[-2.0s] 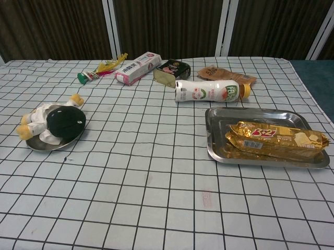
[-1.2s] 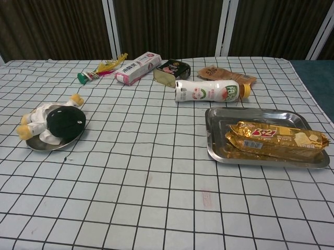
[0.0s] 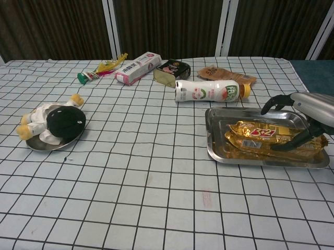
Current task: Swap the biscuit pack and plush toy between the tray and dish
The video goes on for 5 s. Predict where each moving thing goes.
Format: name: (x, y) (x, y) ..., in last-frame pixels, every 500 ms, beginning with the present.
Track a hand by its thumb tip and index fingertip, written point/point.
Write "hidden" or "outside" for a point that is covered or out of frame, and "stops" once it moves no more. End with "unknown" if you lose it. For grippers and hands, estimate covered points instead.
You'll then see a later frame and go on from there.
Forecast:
gold biscuit pack: (276, 140) (275, 138) (270, 126) (208, 104) (169, 99) (146, 104) (142, 105) stops
left robot hand: outside outside outside outside outside outside outside outside (29, 121)/(52, 81) (64, 125)/(84, 88) (62, 137)/(83, 103)
right robot hand: (271, 147)/(262, 114) (264, 149)/(263, 120) (256, 136)/(259, 109) (197, 113)/(200, 87) (161, 108)/(164, 82) (141, 111)/(138, 89) (165, 106)/(154, 55) (304, 110)/(292, 43) outside outside outside

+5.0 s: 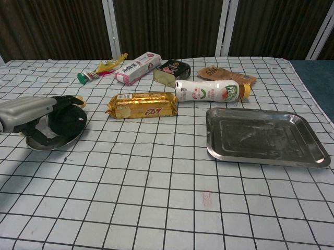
black and white plush toy: (55, 121) (57, 116) (59, 104) (103, 122) (142, 126) (144, 127) (143, 124) (143, 129) (156, 143) (159, 146) (159, 146)
left robot hand: (62, 137)/(83, 103) (61, 137)/(79, 106) (67, 120)/(82, 87) (112, 139)/(127, 102) (152, 140)/(166, 103) (155, 140)/(178, 93) (147, 136)/(172, 88) (140, 119)/(158, 77) (132, 94)/(149, 51) (153, 106)/(170, 68) (157, 115)/(173, 83)

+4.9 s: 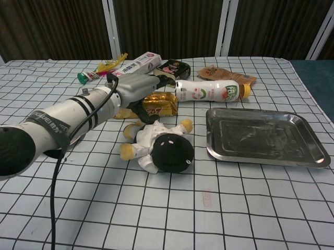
gold biscuit pack: (142, 105) (142, 105) (141, 109) (125, 110) (74, 105) (57, 111) (66, 123) (72, 127) stops
left robot hand: (159, 116)/(175, 83) (152, 113)/(164, 82) (151, 114)/(158, 95) (137, 111)/(143, 93) (89, 105)/(97, 85) (73, 110)/(81, 89) (76, 117)/(87, 86) (60, 116)/(74, 78) outside outside outside
right robot hand: outside outside outside outside outside outside outside outside outside (292, 169)/(257, 102) (216, 171)/(180, 114)

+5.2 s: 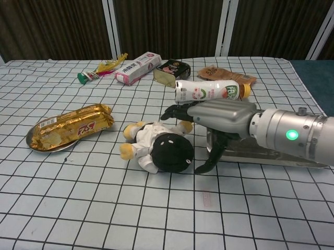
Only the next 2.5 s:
black and white plush toy: (159, 146) (150, 143) (159, 131) (235, 112) (284, 127) (285, 135)
right robot hand: (195, 172)/(161, 118) (162, 168)/(141, 121) (165, 153)/(155, 110) (243, 135)/(232, 91) (297, 146)/(280, 95) (305, 148)/(280, 87)

